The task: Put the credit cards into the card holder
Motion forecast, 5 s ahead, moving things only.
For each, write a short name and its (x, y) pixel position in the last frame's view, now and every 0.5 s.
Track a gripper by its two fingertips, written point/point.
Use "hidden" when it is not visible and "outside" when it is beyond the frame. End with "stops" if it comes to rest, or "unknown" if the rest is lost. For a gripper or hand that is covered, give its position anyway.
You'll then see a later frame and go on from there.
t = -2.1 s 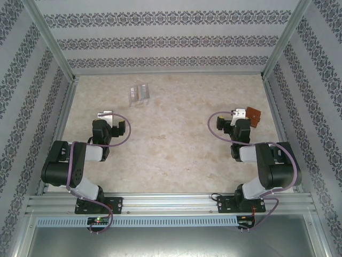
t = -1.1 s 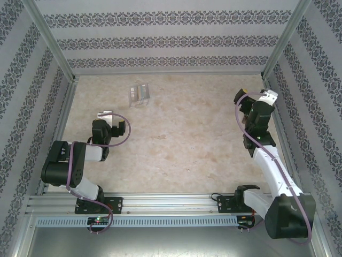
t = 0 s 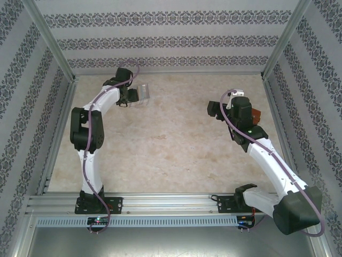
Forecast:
clear card stand with cards: (139, 94) (139, 94) (141, 94) (143, 94) (143, 94) (144, 95) (157, 100) (192, 113) (198, 116) stops
robot's left gripper: (123, 101)/(134, 99) (126, 98)/(132, 97) (127, 99)/(132, 99) (127, 99)/(134, 98) (130, 99)/(137, 98) (132, 101)/(136, 101) (145, 104)/(146, 104) (179, 118)/(189, 118) (176, 111)/(189, 110) (158, 114)/(172, 114) (151, 118)/(164, 118)
robot's right gripper: (212, 103)/(229, 105) (212, 106)/(228, 108) (211, 107)/(228, 110) (212, 108)/(229, 111) (212, 109)/(228, 111) (212, 110)/(228, 112) (216, 109)/(233, 113) (241, 113)/(255, 123) (242, 108)/(253, 113) (248, 117)/(250, 117) (246, 125)/(247, 125)

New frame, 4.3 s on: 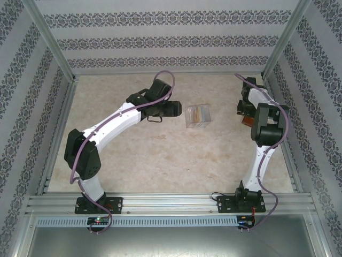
brown leather card holder: (251, 118) (254, 121) (255, 121) (257, 122) (241, 130) (221, 140) (184, 152) (171, 150) (171, 150) (169, 150) (167, 148)
robot's left gripper: (165, 111)/(178, 110) (153, 115)/(167, 114) (149, 126)/(164, 126) (149, 127)/(164, 128) (151, 129)/(166, 129) (152, 136)/(167, 136) (148, 155)/(163, 155) (155, 150)/(167, 149) (161, 152)/(167, 150) (164, 151)/(167, 150) (163, 148)/(164, 147)
robot's right gripper: (244, 115)/(252, 117) (249, 122)/(249, 122) (256, 119)/(266, 126) (250, 114)/(266, 122) (241, 122)/(254, 128) (215, 135)/(228, 139) (178, 148)/(191, 150) (175, 136)/(188, 142) (179, 145)/(186, 149) (173, 146)/(178, 149) (171, 145)/(177, 147)

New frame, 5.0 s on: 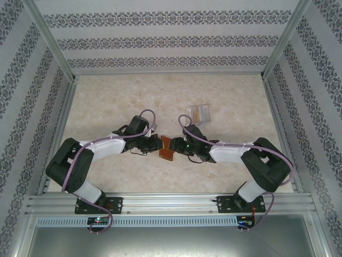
robot's left gripper: (163, 148)/(164, 147) (162, 145)/(163, 144) (163, 145)/(164, 145) (162, 145)/(163, 145) (154, 146)/(166, 143) (152, 146)/(165, 140) (152, 148)/(164, 143) (153, 148)/(161, 143) (155, 145)/(159, 143) (150, 148)/(159, 143) (151, 145)/(161, 138)
robot's right gripper: (170, 145)/(177, 147) (165, 148)/(172, 148) (168, 144)/(171, 144) (180, 144)/(180, 144) (182, 146)/(183, 146) (174, 137)/(174, 137) (170, 137)/(170, 137) (169, 137)/(169, 137) (172, 135)/(172, 136) (177, 137)/(177, 137) (177, 137)/(177, 137)

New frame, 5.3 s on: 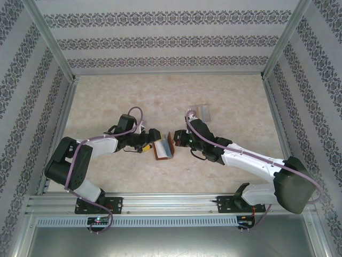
brown leather card holder: (164, 147) (167, 147) (172, 147) stops
robot's left gripper: (152, 146)/(162, 139) (153, 146)/(162, 140) (153, 145)/(160, 141) (154, 147)/(163, 142) (158, 143)/(161, 142) (158, 143)/(161, 141) (159, 142)/(161, 141) stops
robot's right gripper: (175, 135)/(175, 135) (175, 137)/(175, 137) (182, 141)/(182, 141) (181, 142)/(182, 142) (181, 142)/(181, 143) (181, 142)/(181, 142) (180, 142)/(181, 142) (180, 141)/(180, 141) (180, 141)/(180, 141) (180, 142)/(180, 142) (176, 136)/(184, 137)

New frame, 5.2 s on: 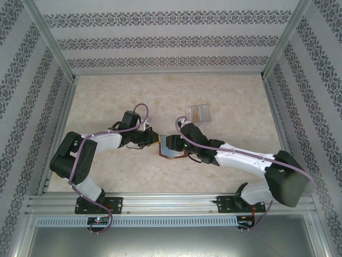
robot's right gripper: (168, 140)/(176, 140) (162, 148)/(171, 148) (162, 148)/(169, 148) (164, 147)/(174, 147) (164, 148)/(173, 149) (166, 147)/(176, 149) (175, 139)/(185, 141) (163, 146)/(173, 146) (163, 148)/(175, 149) (171, 147)/(183, 147) (167, 142)/(180, 141)

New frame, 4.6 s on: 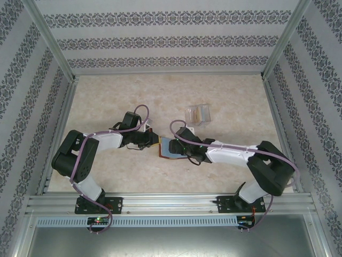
robot's right gripper: (173, 146)/(185, 147) (165, 143)/(178, 142) (162, 149)/(176, 147) (163, 150)/(176, 149) (172, 148)/(186, 148) (178, 140)/(191, 141) (161, 148)/(173, 147) (163, 151)/(175, 150) (162, 151)/(175, 150) (167, 149)/(180, 149) (170, 143)/(184, 143)

